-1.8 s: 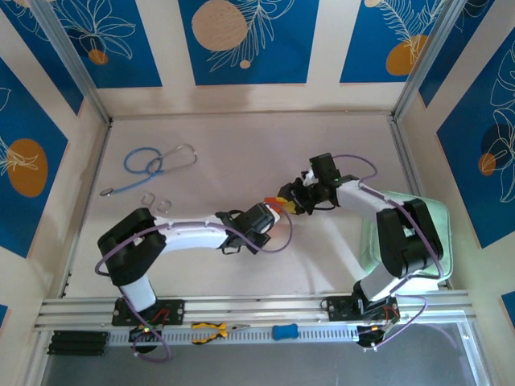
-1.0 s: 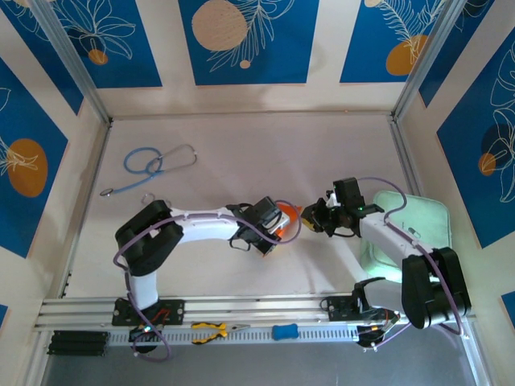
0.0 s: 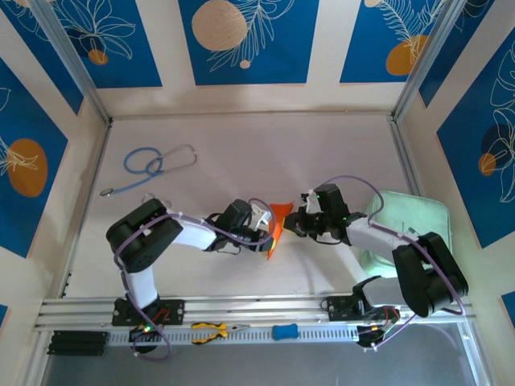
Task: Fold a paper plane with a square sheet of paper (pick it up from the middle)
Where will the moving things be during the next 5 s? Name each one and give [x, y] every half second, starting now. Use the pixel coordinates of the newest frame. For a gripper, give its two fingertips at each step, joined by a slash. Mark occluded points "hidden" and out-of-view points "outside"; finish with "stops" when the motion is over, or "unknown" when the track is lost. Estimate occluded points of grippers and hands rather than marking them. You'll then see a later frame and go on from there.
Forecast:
robot's left gripper: [273, 244]/[274, 244] [271, 243]/[272, 243] [269, 242]/[270, 242] [270, 243]/[270, 243] [270, 243]/[271, 243] [270, 243]/[271, 243] [267, 241]/[270, 242] [267, 242]/[268, 243] [266, 247]/[266, 247] [265, 249]/[265, 249] [264, 251]/[264, 251]
robot's right gripper: [282, 226]/[283, 226] [273, 226]/[274, 227] stops

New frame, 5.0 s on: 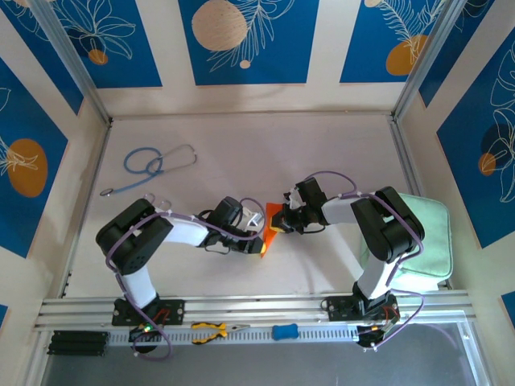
robot's left gripper: [264, 251]/[264, 251] [263, 253]/[264, 253] [262, 255]/[262, 255] [256, 260]/[256, 260] [273, 238]/[273, 238] [276, 239]/[277, 239] [270, 246]/[270, 246] [259, 255]/[260, 256] [273, 242]/[273, 243] [264, 257]/[264, 257] [269, 244]/[270, 244]

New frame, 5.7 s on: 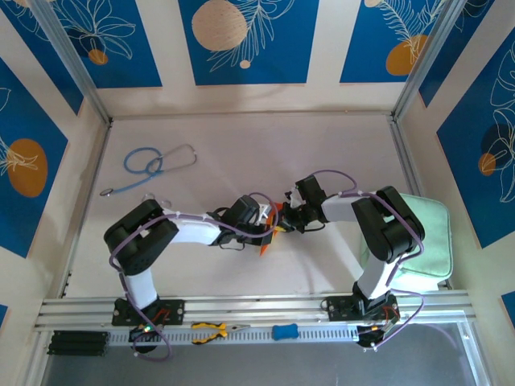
robot's right gripper: [272, 225]/[273, 226] [279, 204]/[279, 205] [271, 222]/[271, 222] [267, 227]/[268, 227] [273, 223]/[274, 223] [284, 210]/[284, 211] [294, 197]/[295, 198] [281, 212]/[281, 212] [289, 208]/[290, 208] [292, 196]/[292, 196] [279, 216]/[279, 217]

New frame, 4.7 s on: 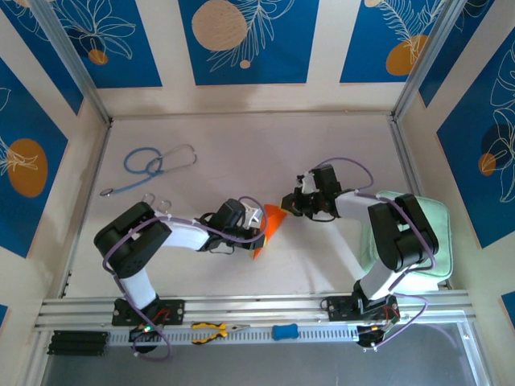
robot's left gripper: [264, 242]/[264, 242] [262, 243]/[263, 243] [281, 225]/[282, 225] [275, 234]/[276, 234] [262, 245]/[263, 245] [247, 242]/[250, 243] [250, 229]/[255, 229] [254, 233]/[259, 233] [253, 236]/[258, 236] [257, 236]/[262, 236] [263, 239]/[266, 238]
robot's right gripper: [280, 207]/[281, 207] [282, 217]/[282, 218] [281, 217]/[282, 218] [281, 218]/[281, 218] [281, 218]/[281, 218] [277, 215]/[278, 215] [278, 220]/[283, 223] [274, 228]/[279, 231] [272, 231]/[276, 234] [270, 233]/[273, 235] [269, 234]/[272, 236]

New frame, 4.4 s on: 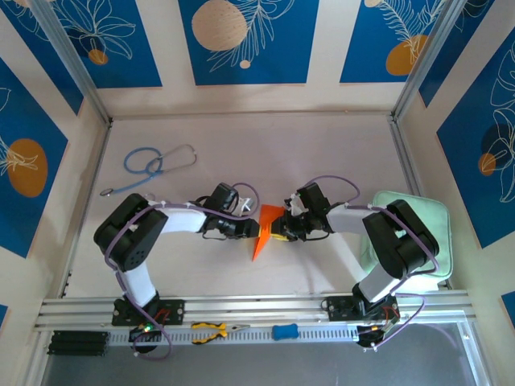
orange folded paper: [267, 227] [268, 226] [264, 221] [244, 216] [240, 218] [243, 220] stops
robot's left gripper: [256, 236]/[261, 236] [261, 238]/[265, 238] [261, 233]/[262, 233] [236, 226]/[236, 226] [238, 229]/[238, 229] [239, 230]/[240, 230] [238, 230]/[241, 231] [238, 226]/[244, 228] stops
robot's right gripper: [270, 233]/[274, 235] [269, 234]/[272, 236] [271, 230]/[274, 233] [273, 228]/[277, 230] [257, 218]/[263, 222] [246, 217]/[253, 223] [252, 223]/[253, 223] stops

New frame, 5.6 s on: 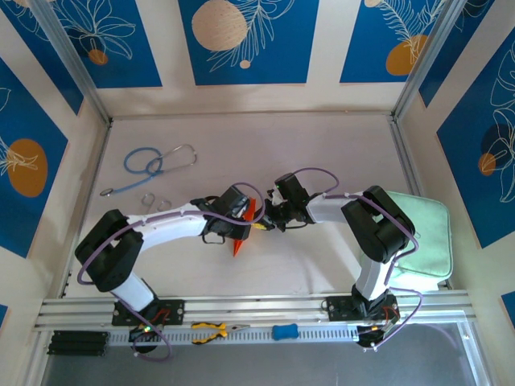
robot's left gripper: [235, 229]/[245, 232] [235, 234]/[244, 236] [235, 233]/[241, 235] [235, 235]/[241, 237] [238, 234]/[242, 235] [242, 231]/[245, 232] [245, 231]/[249, 232] [243, 232]/[249, 233] [242, 232]/[253, 232] [242, 231]/[254, 231] [240, 226]/[254, 226]
robot's right gripper: [253, 223]/[253, 223] [253, 223]/[253, 223] [253, 223]/[253, 223] [253, 224]/[254, 224] [253, 223]/[255, 224] [271, 211]/[278, 216] [280, 217]/[287, 223] [280, 217]/[286, 222] [281, 219]/[288, 224] [284, 218]/[291, 223] [290, 215]/[297, 219]

